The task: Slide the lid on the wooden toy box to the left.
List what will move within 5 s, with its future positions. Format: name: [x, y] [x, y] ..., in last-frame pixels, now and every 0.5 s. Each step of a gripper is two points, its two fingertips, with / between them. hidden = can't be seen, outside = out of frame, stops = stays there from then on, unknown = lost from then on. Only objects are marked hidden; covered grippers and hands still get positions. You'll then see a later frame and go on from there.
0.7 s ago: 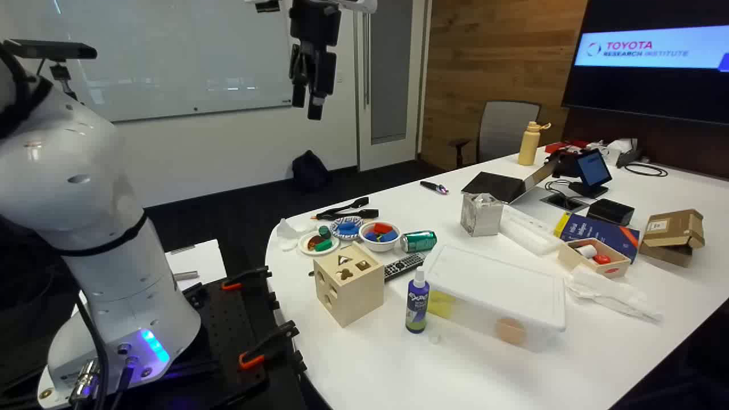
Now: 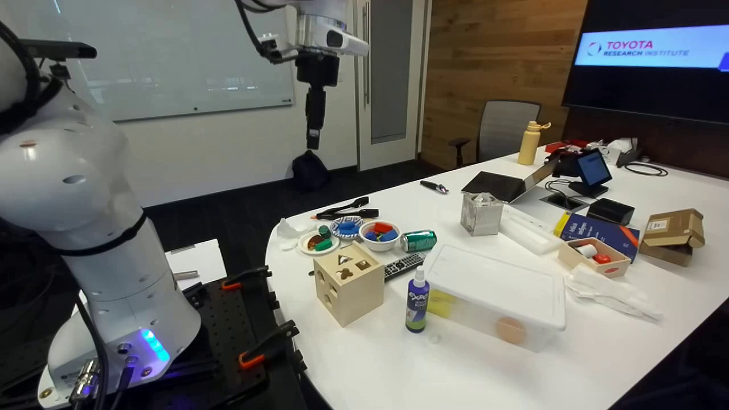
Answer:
gripper: [314, 148]/[312, 140] [298, 195]/[310, 187] [316, 227]/[331, 210] [327, 255]/[343, 236] [333, 269]/[349, 251] [343, 277]/[357, 259] [351, 278]/[365, 260] [346, 283]/[360, 266] [342, 278]/[357, 261] [340, 272]/[353, 255] [339, 265]/[351, 248]

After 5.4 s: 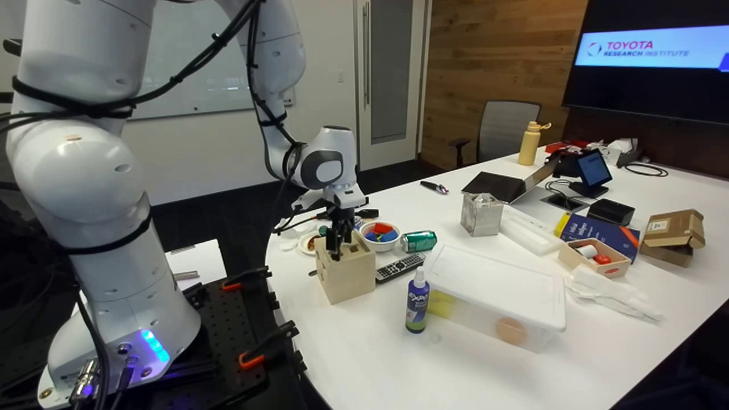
wooden shape sorter box: [345, 266] [345, 266] [344, 265] [344, 262] [344, 258] [345, 254] [345, 250] [346, 248] stops
dark pen: [327, 269] [327, 269] [327, 269] [326, 267] [324, 263] [323, 259] [323, 255] [325, 253] stops
gripper: [338, 259]/[348, 242] [336, 254]/[345, 239] [338, 255]/[344, 239] [336, 250]/[340, 233] [335, 246]/[338, 227] [334, 244]/[336, 225] [335, 241]/[334, 222] [336, 236]/[334, 217] stops

